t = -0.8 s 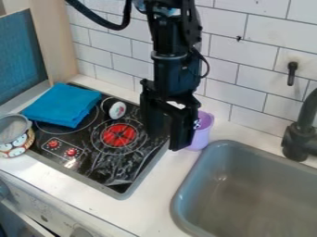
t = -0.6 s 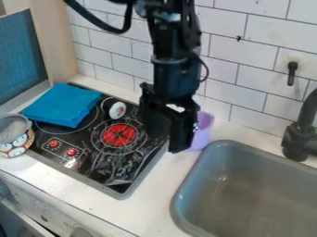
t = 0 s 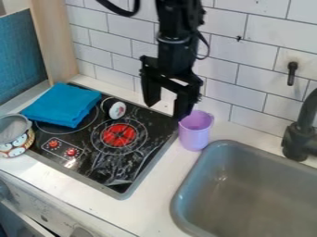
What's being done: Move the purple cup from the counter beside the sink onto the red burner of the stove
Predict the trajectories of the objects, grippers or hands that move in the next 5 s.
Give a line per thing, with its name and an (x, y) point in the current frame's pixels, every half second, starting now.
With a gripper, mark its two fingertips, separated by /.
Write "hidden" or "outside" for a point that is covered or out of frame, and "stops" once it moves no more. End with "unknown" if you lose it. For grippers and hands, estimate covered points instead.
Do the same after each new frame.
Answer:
purple plastic cup: (195, 130) (195, 130) (195, 130) (195, 130) (193, 131) (188, 132) (167, 116) (153, 110) (145, 112) (141, 114) (139, 117)
black robot gripper: (151, 105)/(179, 120) (170, 106)/(197, 119) (169, 112)/(197, 124) (169, 117)/(196, 130) (169, 122)/(191, 132) (169, 125)/(180, 130) (149, 111)/(157, 115) (134, 106)/(142, 108) (127, 108)/(135, 110) (124, 109)/(132, 111) (122, 112)/(130, 114)

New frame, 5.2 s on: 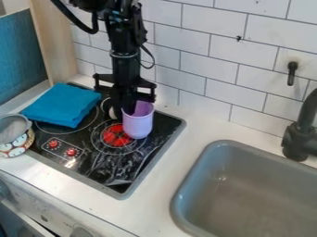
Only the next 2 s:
purple plastic cup: (138, 119) (124, 125) (115, 125) (111, 125) (111, 125)
black robot gripper: (120, 114)/(128, 116) (105, 118)/(113, 121) (94, 120)/(105, 123) (81, 119)/(103, 124) (60, 105)/(92, 111)

